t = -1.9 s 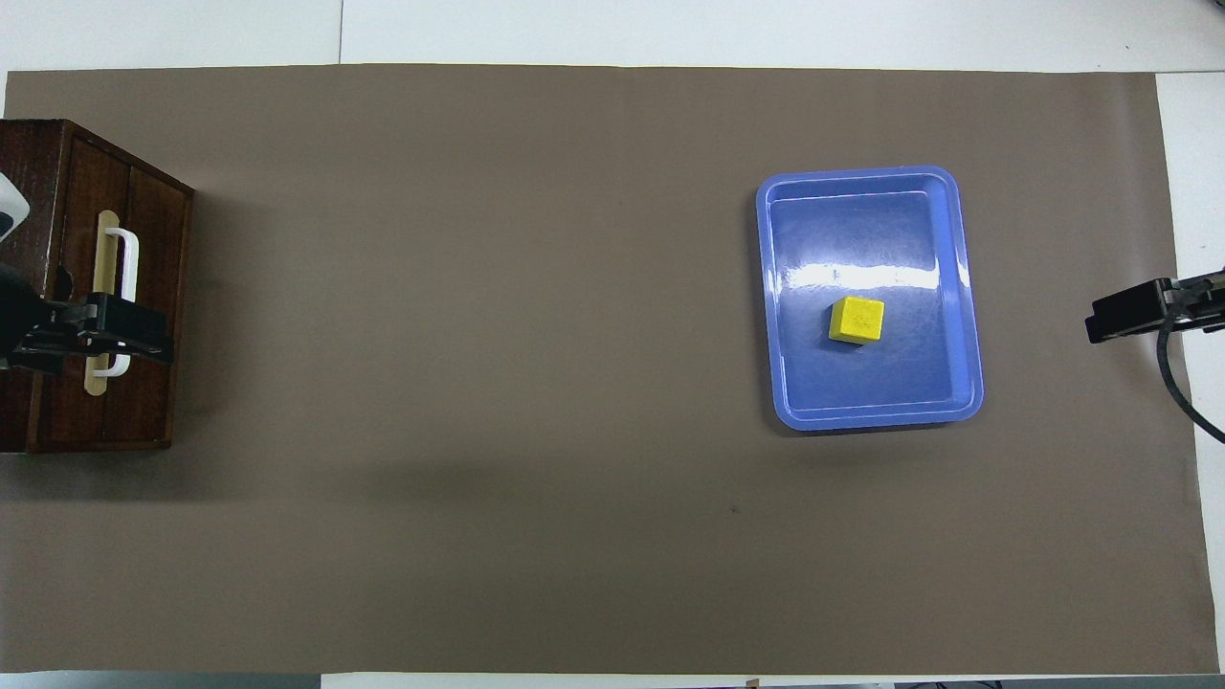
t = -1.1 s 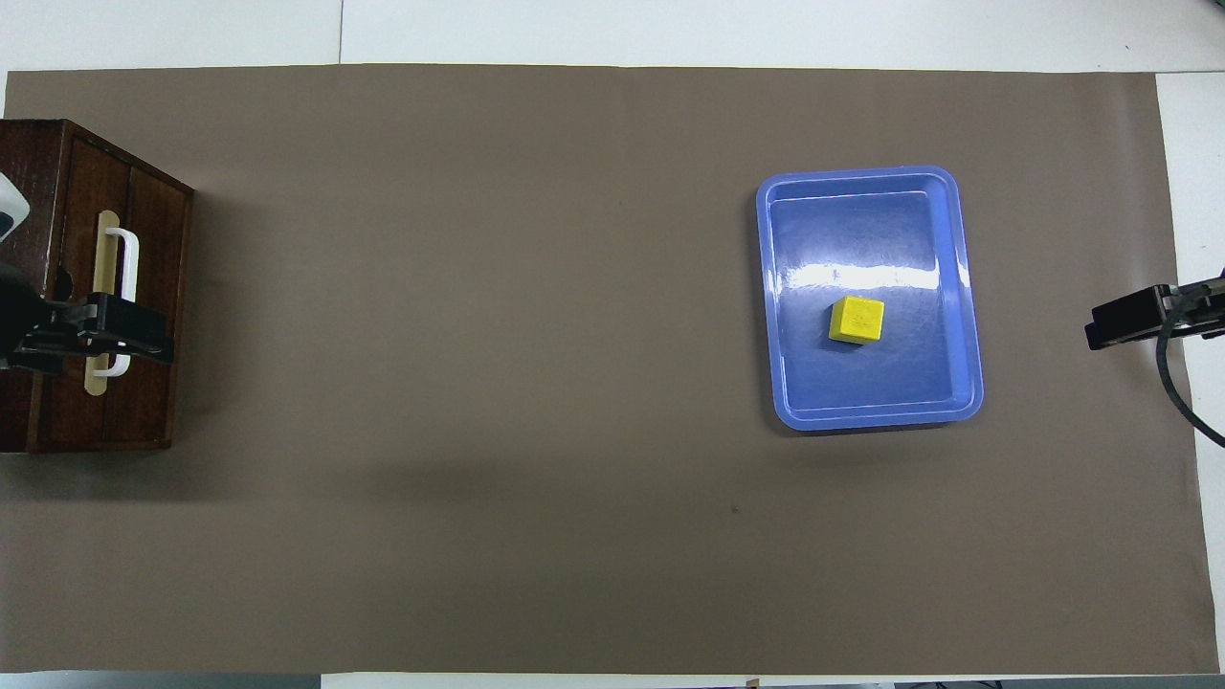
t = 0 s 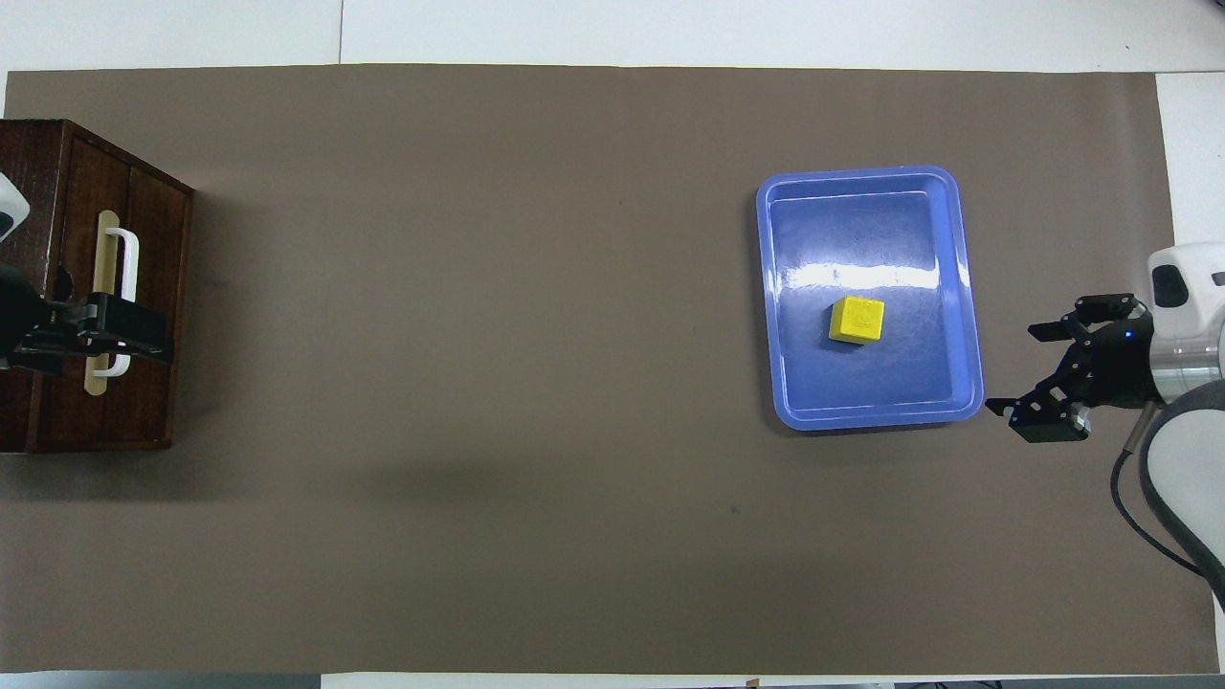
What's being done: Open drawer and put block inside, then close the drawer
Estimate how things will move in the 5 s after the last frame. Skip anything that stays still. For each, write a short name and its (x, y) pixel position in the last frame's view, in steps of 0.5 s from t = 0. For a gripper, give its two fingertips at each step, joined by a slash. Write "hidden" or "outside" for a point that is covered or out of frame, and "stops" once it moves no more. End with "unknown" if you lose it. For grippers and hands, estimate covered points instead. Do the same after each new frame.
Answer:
yellow block: (857, 320) (857, 320) (857, 320) (857, 320) (857, 320) (857, 320) (857, 320) (857, 320) (857, 318) (837, 303) (751, 314)
wooden drawer with white handle: (80, 293) (80, 293) (80, 293) (80, 293) (80, 293) (80, 293) (92, 293) (119, 292) (149, 291) stops
robot's left gripper: (163, 349)/(58, 361) (135, 322)/(30, 337) (113, 265)/(2, 275) (160, 265)/(55, 259) (202, 285)/(108, 267) (190, 287)/(99, 270) (212, 299)/(125, 284) (330, 290)/(249, 283) (347, 291)/(268, 287) (355, 276)/(270, 277) (344, 230)/(260, 276)
robot's right gripper: (1033, 335)/(993, 403) (925, 286)/(903, 356) (894, 269)/(870, 338) (879, 282)/(861, 347) (878, 288)/(863, 353) (874, 286)/(861, 352) (870, 285)/(859, 352) (860, 294)/(852, 345) (857, 297)/(851, 336) (840, 281)/(835, 321) (750, 290)/(752, 335)

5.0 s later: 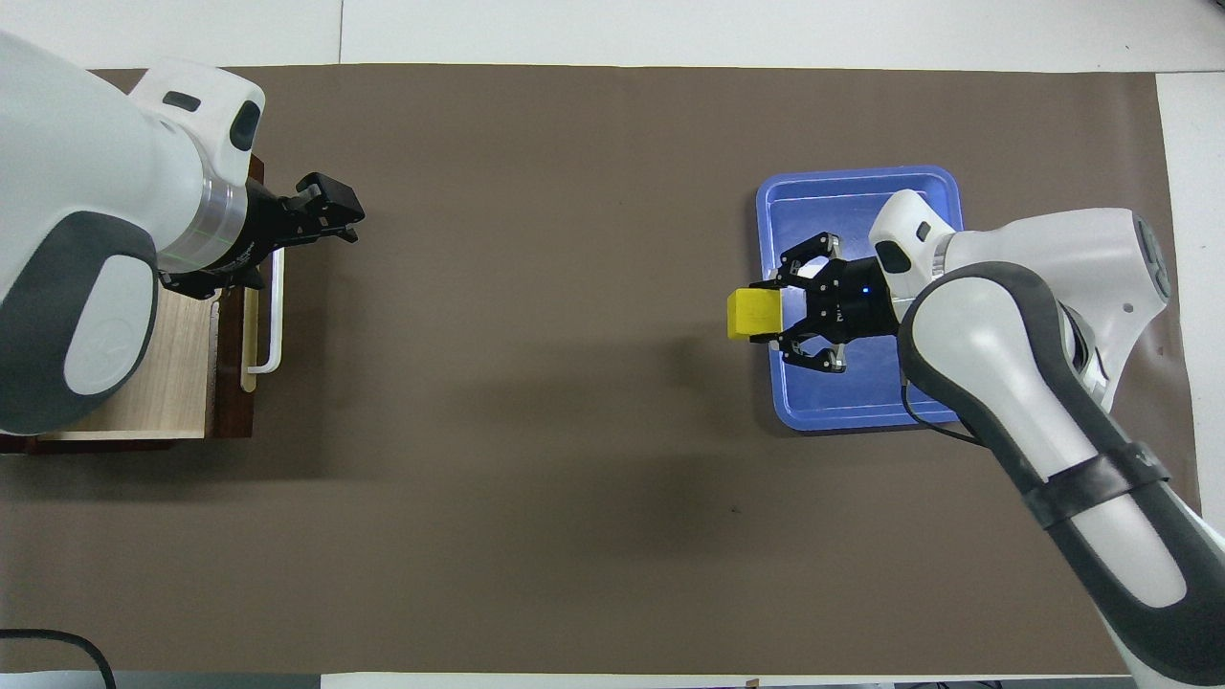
yellow block: (754, 314) (673, 330) (615, 349) (578, 361) (578, 360) (580, 356) (582, 356) (582, 356) (577, 353) (486, 317) (340, 284)
robot's left gripper: (344, 230)/(259, 274) (405, 242)/(362, 329) (469, 273)/(460, 366) (528, 317)/(528, 407) (541, 310)/(549, 399) (548, 319)/(554, 399) (556, 331)/(561, 382) (556, 331)/(561, 382) (556, 330)/(562, 382) (472, 287)/(480, 341) (289, 251)/(290, 307)
robot's right gripper: (754, 290)/(755, 334) (665, 304)/(668, 352) (584, 332)/(589, 382) (574, 334)/(579, 385) (574, 333)/(579, 384) (575, 332)/(580, 383) (576, 331)/(582, 382) (577, 331)/(582, 382) (582, 310)/(591, 392) (605, 296)/(614, 385) (676, 270)/(681, 358)

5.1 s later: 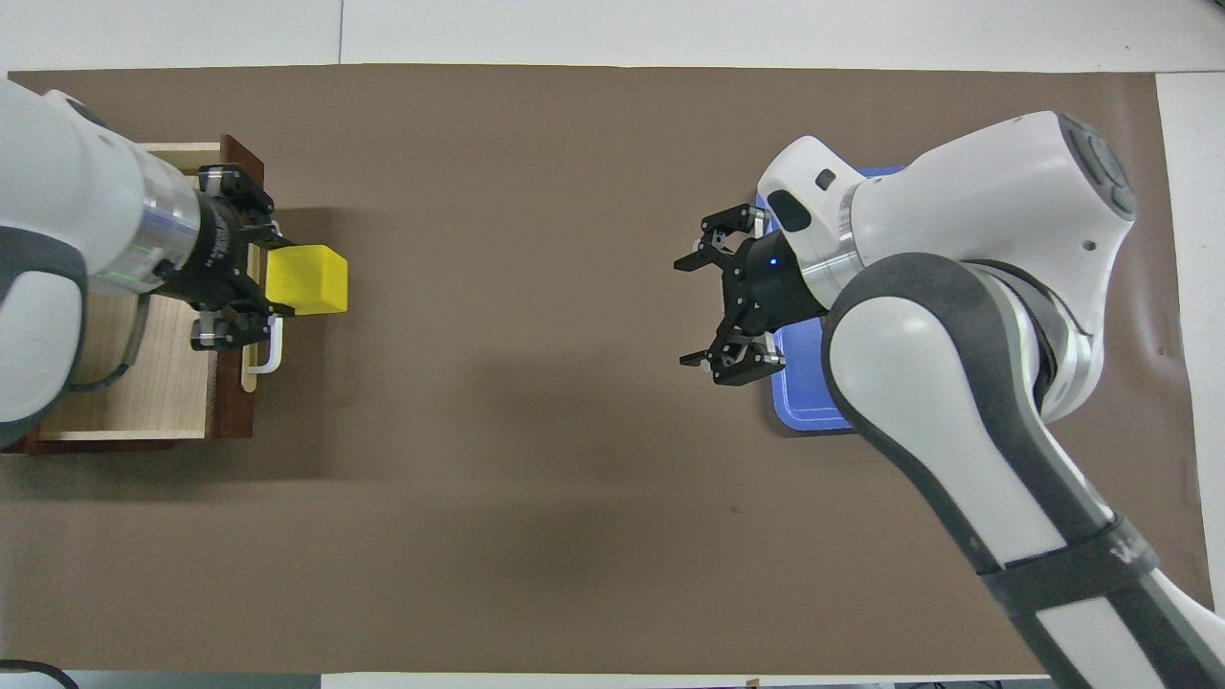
yellow block: (306, 279) (144, 289) (159, 333) (168, 339) (168, 339) (166, 340) (140, 342) (96, 341) hidden hidden hidden
wooden drawer with white handle: (153, 291) (153, 291) (153, 291) (153, 291) (153, 291) (152, 292) (139, 293) (110, 293) (85, 293) stops
robot's left gripper: (225, 240)/(224, 296) (109, 259)/(109, 310) (136, 306)/(135, 353) (137, 293)/(134, 359) (192, 239)/(187, 329) (256, 255)/(252, 334) (226, 254)/(222, 333) (126, 252)/(124, 332) (85, 255)/(85, 335) (83, 257)/(76, 337) (133, 264)/(61, 332)
robot's right gripper: (704, 262)/(708, 349) (838, 234)/(834, 324) (949, 238)/(927, 329) (1049, 270)/(993, 338) (1145, 304)/(1061, 342) (1217, 339)/(1113, 357) outside/(1139, 330) (1197, 303)/(1095, 313) (1205, 307)/(1103, 317) (1216, 309)/(1112, 318) (1217, 309)/(1113, 318)

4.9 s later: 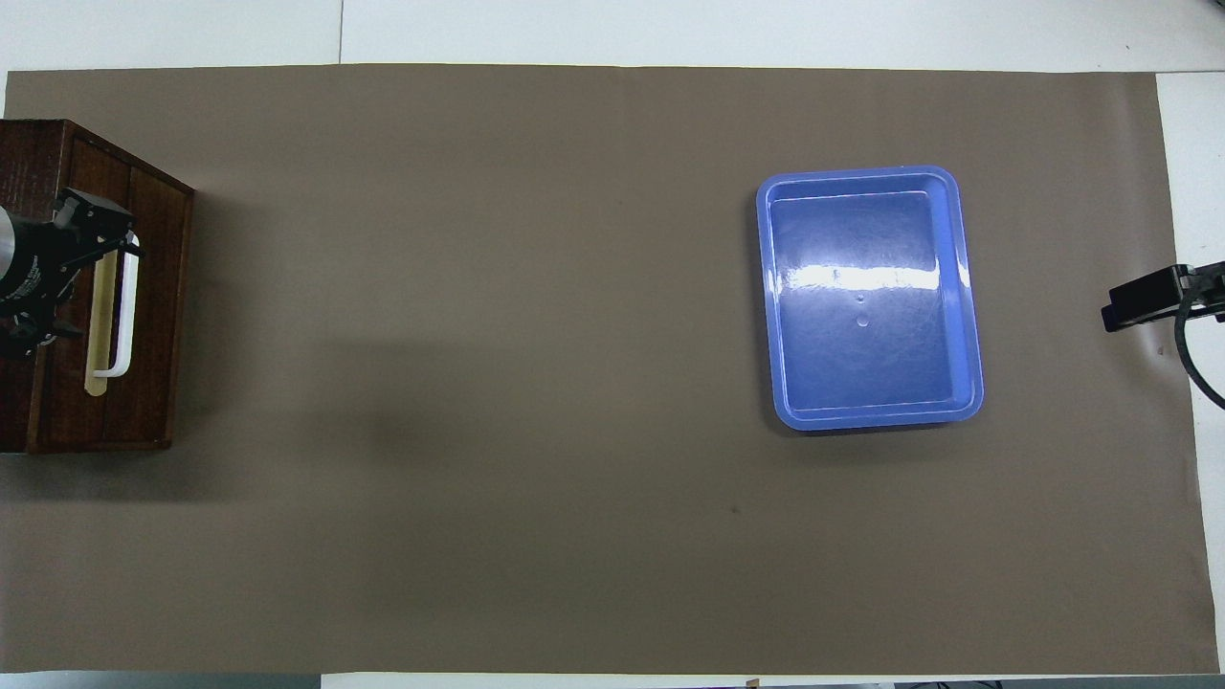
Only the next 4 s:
robot's left gripper: (129, 251)/(70, 325) (180, 307)/(82, 341) (158, 322)/(54, 332) (157, 325)/(53, 327) (155, 325)/(48, 326) (157, 329)/(48, 328) (150, 328)/(41, 328) stops

